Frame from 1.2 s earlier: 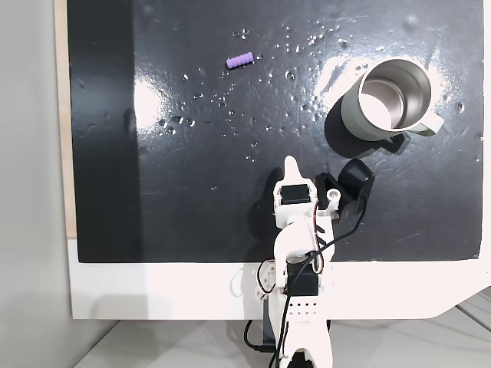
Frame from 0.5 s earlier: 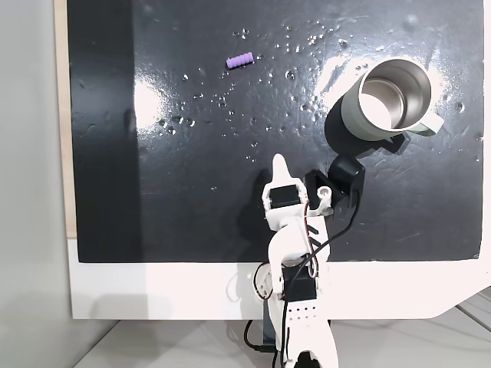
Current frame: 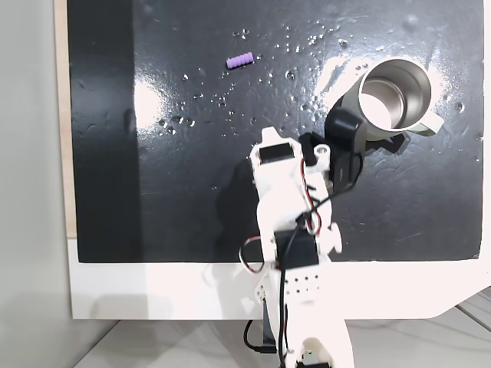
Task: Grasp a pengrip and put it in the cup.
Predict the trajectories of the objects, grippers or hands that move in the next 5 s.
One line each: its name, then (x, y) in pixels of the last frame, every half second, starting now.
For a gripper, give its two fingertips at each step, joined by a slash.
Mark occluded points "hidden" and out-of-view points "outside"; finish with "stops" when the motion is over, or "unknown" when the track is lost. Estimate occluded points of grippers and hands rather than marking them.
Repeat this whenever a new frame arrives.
gripper: (268, 126)/(268, 126) (259, 80)/(259, 80) (278, 66)/(278, 66) (264, 63)/(265, 56) (261, 53)/(262, 45) (252, 57)/(249, 29) (239, 71)/(235, 46) (240, 71)/(240, 70) (243, 67)/(243, 66) (312, 94)/(311, 93) (409, 106)/(409, 105)

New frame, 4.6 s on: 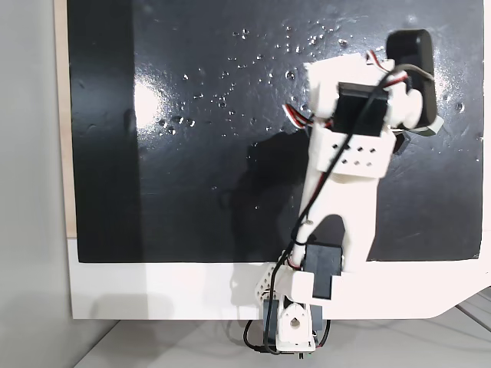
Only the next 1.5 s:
gripper: (333, 101)/(333, 100) (418, 100)/(418, 99) (422, 82)/(422, 81) (416, 79)/(417, 43)

